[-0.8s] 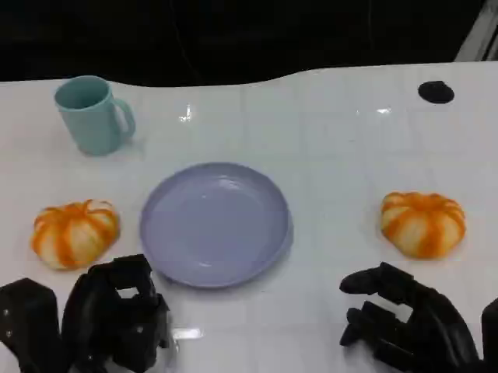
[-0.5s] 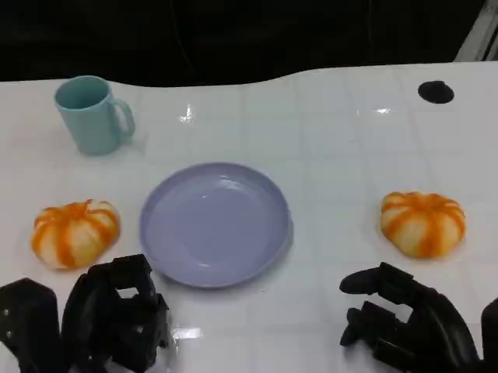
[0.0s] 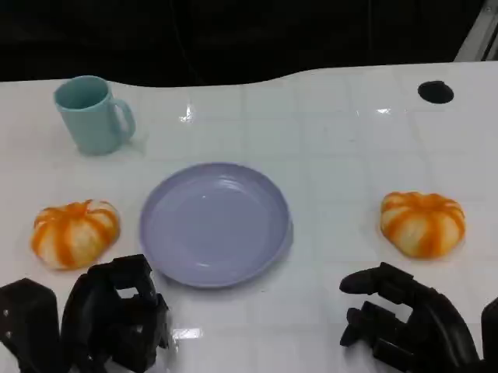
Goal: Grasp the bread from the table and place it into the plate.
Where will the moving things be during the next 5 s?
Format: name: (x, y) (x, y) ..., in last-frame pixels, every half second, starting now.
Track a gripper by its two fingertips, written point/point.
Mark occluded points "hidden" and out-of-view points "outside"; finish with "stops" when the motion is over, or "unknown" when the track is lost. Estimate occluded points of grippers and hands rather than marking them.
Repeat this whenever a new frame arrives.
orange-striped bread roll: (423, 225) (423, 225) (423, 225) (423, 225) (423, 225) (423, 225) (423, 225) (423, 225) (422, 224) (420, 215) (420, 210)
left gripper: (164, 343)/(154, 305) (163, 343)/(153, 305) (164, 344)/(154, 305) (164, 344)/(154, 305) (165, 350)/(156, 309) (166, 350)/(156, 310) (166, 352)/(156, 311) stops
right gripper: (342, 344)/(340, 288) (342, 344)/(340, 288) (342, 344)/(340, 286) (344, 332)/(341, 273) (381, 304)/(370, 216) (404, 295)/(383, 197) (415, 276)/(392, 182) (421, 266)/(397, 177) (417, 263)/(397, 187) (409, 252)/(395, 188) (405, 243)/(397, 188)

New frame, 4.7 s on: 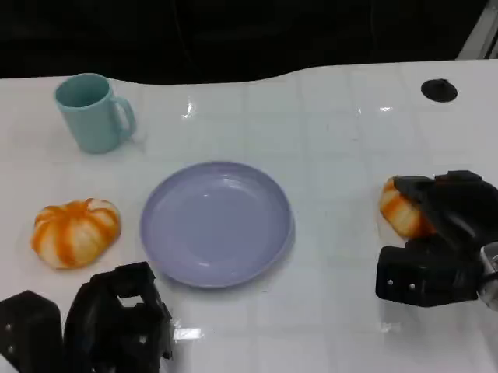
orange-striped bread roll: (419, 210) (421, 209) (423, 209) (378, 194) (315, 188) (271, 199) (249, 214) (245, 221) stops
left gripper: (167, 354)/(157, 312) (168, 356)/(158, 314) (168, 357)/(158, 315) (168, 357)/(158, 315) (169, 359)/(159, 316) (169, 359)/(159, 317) (170, 362)/(161, 318) (171, 363)/(162, 319) (172, 363)/(163, 319) (175, 365)/(166, 320) (176, 369)/(168, 323)
right gripper: (405, 245)/(395, 183) (404, 242)/(399, 191) (403, 240)/(404, 199) (362, 228)/(358, 186) (306, 225)/(294, 182) (266, 235)/(249, 195) (247, 248)/(220, 196) (236, 253)/(208, 181) (242, 258)/(218, 180) (286, 274)/(267, 228) (336, 294)/(327, 288)

